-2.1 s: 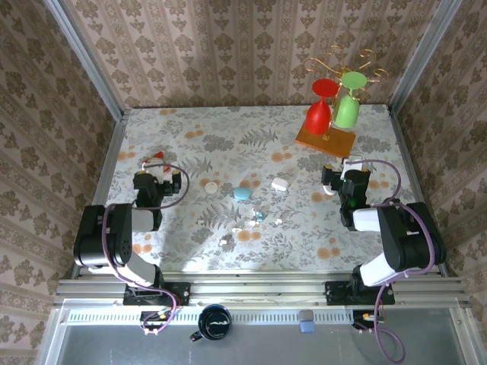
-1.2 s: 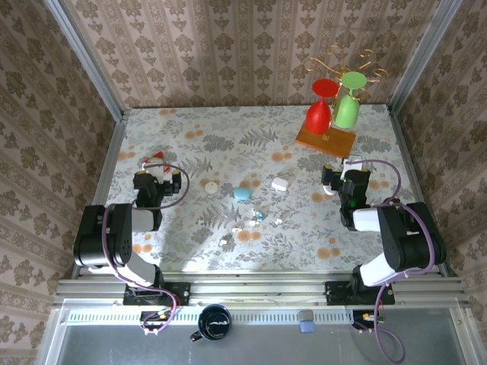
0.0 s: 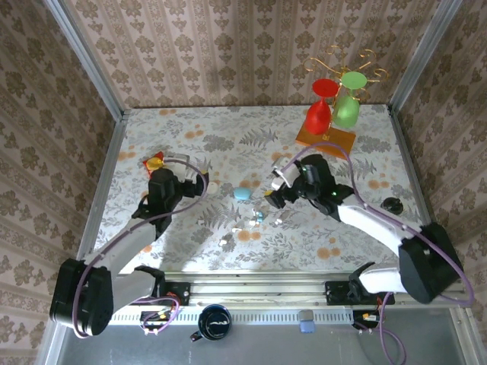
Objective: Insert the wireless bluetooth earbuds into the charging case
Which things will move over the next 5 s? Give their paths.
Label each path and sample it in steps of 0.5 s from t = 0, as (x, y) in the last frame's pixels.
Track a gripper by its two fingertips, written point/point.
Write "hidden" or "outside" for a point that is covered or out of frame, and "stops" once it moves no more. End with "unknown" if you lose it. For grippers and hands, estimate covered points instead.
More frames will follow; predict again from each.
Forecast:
blue charging case: (242, 193) (242, 193) (242, 193) (242, 193) (244, 192) (249, 190) (252, 190) (250, 196) stops
robot's left gripper: (176, 167)/(203, 172) (176, 182)/(202, 184) (177, 184)/(203, 185) (178, 184)/(204, 186) (178, 184)/(204, 185) (192, 180)/(215, 190) (235, 193)/(245, 215) (247, 190)/(251, 210) (251, 192)/(252, 206) stops
robot's right gripper: (266, 192)/(283, 170) (246, 204)/(251, 180) (245, 201)/(247, 183) (246, 201)/(246, 189) (248, 200)/(248, 192) (253, 194)/(254, 185) (257, 199)/(257, 190) (255, 205)/(254, 195) stops

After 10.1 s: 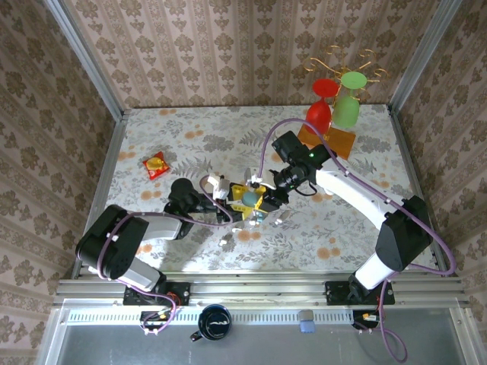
robot's right gripper: (256, 207)/(255, 198) (256, 207)/(255, 198) (255, 207)/(254, 198) (255, 206)/(254, 197) (255, 206)/(254, 197) (254, 207)/(254, 185) (256, 200)/(259, 178) (256, 187)/(262, 166) (256, 185)/(262, 165) (254, 189)/(258, 173) (253, 183)/(253, 182)

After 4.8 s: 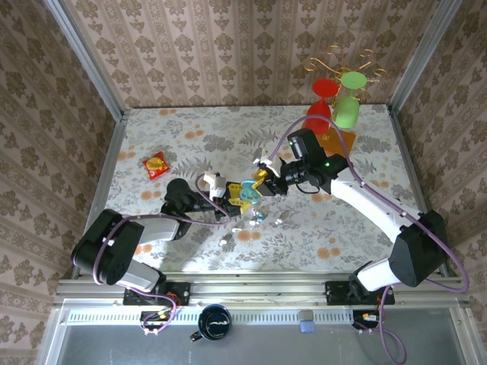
blue charging case: (250, 192) (250, 187) (249, 186) (248, 187) (248, 186) (246, 184) (238, 176) (233, 172) stops
robot's left gripper: (250, 193)/(250, 202) (248, 185)/(251, 203) (248, 185)/(251, 201) (249, 186)/(251, 200) (250, 189)/(251, 198) (248, 188)/(249, 196) (239, 179)/(242, 187) (234, 174)/(237, 182) stops
robot's right gripper: (253, 187)/(255, 180) (253, 181)/(253, 179) (252, 180)/(253, 178) (251, 181)/(251, 179) (250, 181)/(251, 179) (250, 188)/(255, 167) (278, 188)/(294, 174) (268, 204)/(280, 205) (258, 209)/(266, 210) (260, 211)/(263, 211) (283, 201)/(288, 203)

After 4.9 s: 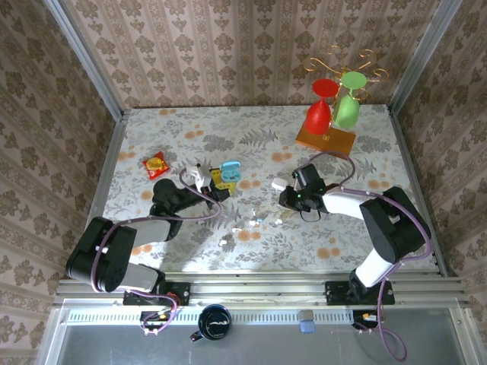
blue charging case: (231, 172) (231, 172) (229, 171) (222, 169) (210, 168) (207, 167) (207, 167) (207, 167) (214, 172) (228, 176) (234, 181)
robot's left gripper: (231, 174)/(235, 182) (231, 174)/(235, 182) (231, 174)/(235, 182) (225, 171)/(229, 178) (208, 170)/(214, 177) (208, 170)/(213, 177) (208, 170)/(214, 177) (208, 170)/(214, 177) (211, 172)/(216, 179) (228, 178)/(233, 186) (236, 183)/(239, 192)
robot's right gripper: (280, 201)/(284, 202) (277, 202)/(288, 205) (268, 206)/(279, 208) (263, 202)/(275, 201) (274, 200)/(283, 194) (276, 204)/(280, 198) (278, 204)/(281, 198) (281, 202)/(283, 199) (279, 195)/(282, 193) (276, 196)/(279, 196) (262, 190)/(265, 190)

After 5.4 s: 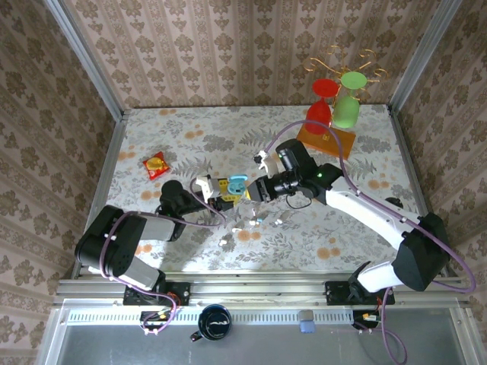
blue charging case: (237, 185) (237, 186) (237, 187) (233, 184) (228, 180) (223, 178) (222, 179) (221, 179) (218, 178) (215, 176) (213, 175)
blue earbud: (245, 194) (242, 190) (239, 190) (235, 187) (231, 183) (227, 181) (226, 182) (225, 182) (222, 181) (219, 179) (217, 178)
robot's left gripper: (237, 186)/(240, 195) (238, 188)/(240, 197) (238, 188)/(240, 197) (236, 187)/(239, 196) (228, 180)/(231, 189) (224, 179)/(228, 188) (224, 181)/(227, 189) (222, 180)/(225, 189) (221, 181)/(225, 189) (221, 181)/(225, 189) (209, 174)/(214, 182)
robot's right gripper: (247, 193)/(249, 192) (244, 189)/(246, 188) (242, 190)/(247, 187) (248, 191)/(259, 184) (257, 207)/(270, 207) (252, 222)/(265, 225) (247, 215)/(260, 218) (247, 212)/(257, 212) (252, 218)/(256, 217) (257, 217)/(266, 213) (252, 223)/(261, 215)

